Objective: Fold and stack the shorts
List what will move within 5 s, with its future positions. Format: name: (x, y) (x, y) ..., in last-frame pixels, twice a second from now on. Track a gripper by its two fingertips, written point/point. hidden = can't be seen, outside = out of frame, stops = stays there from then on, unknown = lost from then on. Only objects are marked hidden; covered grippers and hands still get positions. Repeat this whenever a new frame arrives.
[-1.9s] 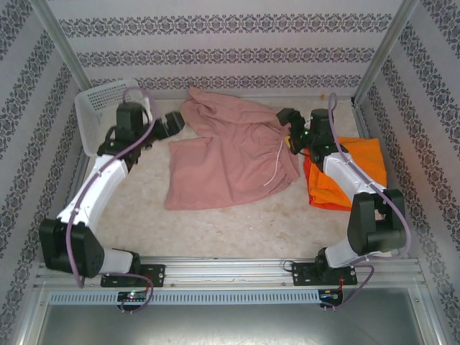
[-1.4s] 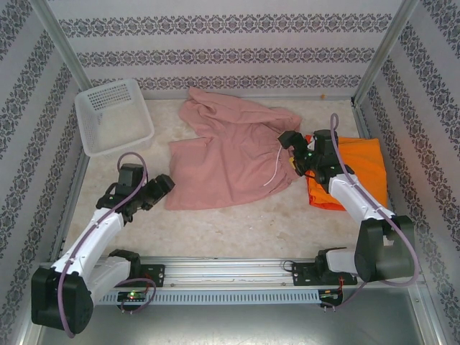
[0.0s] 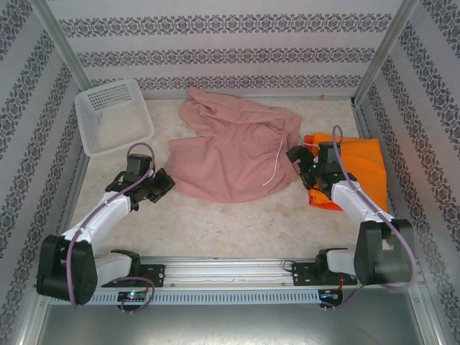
pink drawstring shorts: (233, 151) (233, 148) (233, 149) (232, 148) (229, 132) (221, 90) (213, 79) (215, 93) (212, 83) (218, 115) (226, 145)
robot's left gripper: (173, 184)/(173, 184) (170, 178)/(170, 178) (170, 180)/(171, 180) (171, 182)/(171, 182) (164, 156)/(164, 156) (127, 37)/(127, 36) (93, 2)/(93, 2) (132, 28)/(132, 28) outside (157, 137)/(157, 137) (152, 171)/(152, 171)
robot's right gripper: (289, 155)/(299, 173) (291, 169)/(298, 180) (288, 168)/(295, 178) (287, 172)/(292, 177) (294, 150)/(294, 150) (312, 54)/(312, 54) (333, 39)/(333, 39) (292, 58)/(292, 58) (300, 28)/(300, 28) (291, 113)/(291, 113) (284, 179)/(284, 179)

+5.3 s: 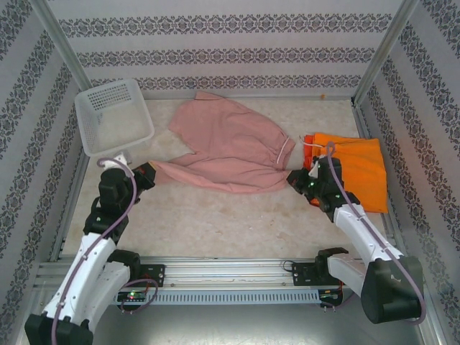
pink drawstring shorts: (229, 147) (214, 136) (216, 144) (218, 151) (221, 154) (224, 153) (227, 152) (228, 154) (228, 158) (227, 162) (228, 164)
robot's left gripper: (151, 164)/(151, 164) (148, 119)/(148, 119) (139, 119)/(139, 119) (160, 110)/(160, 110) (170, 103)/(170, 103) (176, 100)/(180, 99) (160, 97)/(180, 87) (182, 152)/(199, 141) (177, 174)/(194, 162) (167, 181)/(184, 169) (172, 153)/(190, 143)
robot's right gripper: (288, 176)/(288, 177) (302, 145)/(302, 145) (306, 146)/(306, 146) (305, 149)/(305, 149) (304, 148)/(304, 148) (300, 135)/(304, 142) (300, 110)/(308, 130) (264, 135)/(277, 153) (272, 153)/(285, 171) (269, 159)/(281, 177) (277, 125)/(289, 143)

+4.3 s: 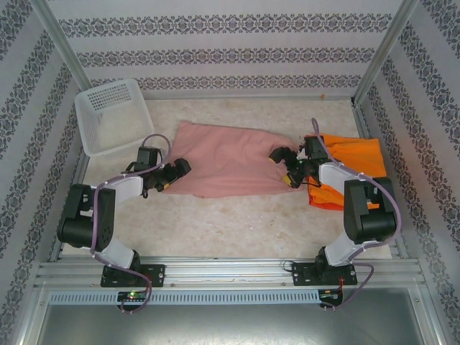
pink drawstring shorts: (227, 161) (228, 163) (229, 165) (215, 168) (206, 170) (206, 171) (206, 171) (206, 171) (206, 171) (204, 171) (200, 170)
robot's left gripper: (171, 180)/(188, 169) (166, 149)/(184, 140) (173, 167)/(191, 157) (158, 179)/(175, 166) (146, 184)/(162, 169) (147, 184)/(162, 170) (143, 181)/(160, 167) (184, 142)/(196, 139) (273, 162)/(275, 163) (260, 180)/(260, 180) (253, 178)/(253, 178)
robot's right gripper: (271, 159)/(282, 177) (276, 132)/(288, 149) (274, 132)/(286, 149) (265, 135)/(278, 152) (254, 134)/(267, 151) (259, 158)/(271, 176) (260, 166)/(272, 184) (276, 144)/(293, 153) (296, 154)/(314, 162) (288, 161)/(303, 170) (271, 175)/(283, 184)

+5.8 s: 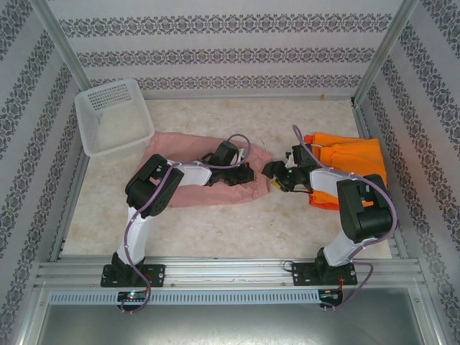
pink drawstring shorts: (200, 170) (200, 170) (200, 170) (223, 165) (248, 159) (267, 154) (261, 155) (255, 157) stops
robot's left gripper: (253, 178)/(253, 178) (253, 178)/(253, 177) (253, 177)/(253, 177) (230, 154)/(241, 152) (205, 156)/(219, 153) (205, 160)/(220, 157) (206, 163)/(220, 160) (200, 162)/(217, 158) (217, 148)/(232, 143) (227, 150)/(236, 146) (231, 144)/(231, 143)
robot's right gripper: (263, 173)/(272, 182) (260, 174)/(269, 182) (260, 177)/(262, 178) (274, 158)/(274, 158) (313, 129)/(313, 129) (299, 125)/(299, 125) (272, 128)/(273, 128) (221, 128)/(235, 137) (258, 131)/(269, 145) (259, 154)/(270, 169) (258, 164)/(270, 180)

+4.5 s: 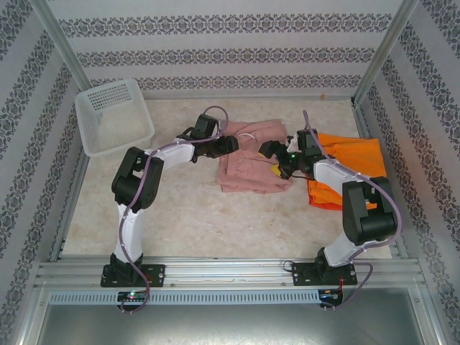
pink drawstring shorts: (255, 157) (256, 156) (253, 156) (248, 156) (248, 156) (250, 156) (251, 155) (247, 155) (243, 156) stops
robot's left gripper: (226, 150)/(236, 146) (231, 145)/(232, 145) (224, 140)/(224, 139) (211, 146)/(221, 141) (216, 168)/(225, 163) (220, 167)/(224, 165) (222, 159)/(222, 159) (217, 156)/(218, 156) (208, 172)/(208, 172) (214, 139)/(218, 137) (218, 157)/(218, 157)
robot's right gripper: (259, 152)/(270, 167) (259, 164)/(270, 179) (250, 168)/(262, 183) (252, 153)/(265, 166) (266, 147)/(280, 160) (266, 151)/(280, 164) (266, 152)/(279, 166) (265, 153)/(279, 167) (264, 157)/(278, 171) (263, 152)/(278, 164) (262, 150)/(276, 159)

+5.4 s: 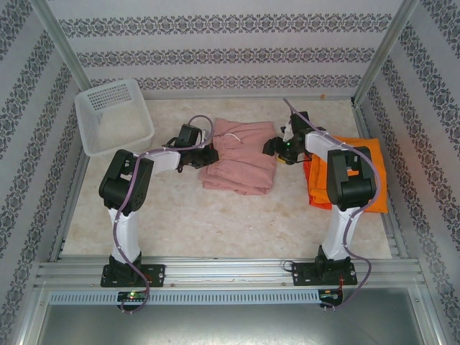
pink drawstring shorts: (241, 157) (240, 157) (247, 156) (274, 157) (307, 155) (330, 146) (342, 148) (346, 157) (347, 162) stops
robot's left gripper: (217, 158)/(217, 158) (217, 158)/(217, 158) (213, 156)/(217, 154) (206, 149)/(220, 145) (203, 151)/(220, 146) (203, 151)/(220, 145) (203, 151)/(220, 145) (198, 153)/(216, 147) (189, 153)/(208, 147) (161, 151)/(184, 147) (132, 163)/(159, 160)
robot's right gripper: (265, 153)/(277, 159) (267, 157)/(274, 160) (271, 158)/(272, 158) (303, 140)/(303, 140) (321, 126)/(321, 126) (338, 120)/(338, 119) (358, 123)/(359, 123) (368, 131)/(388, 127) (320, 128)/(341, 138) (298, 154)/(314, 168) (302, 160)/(322, 166)

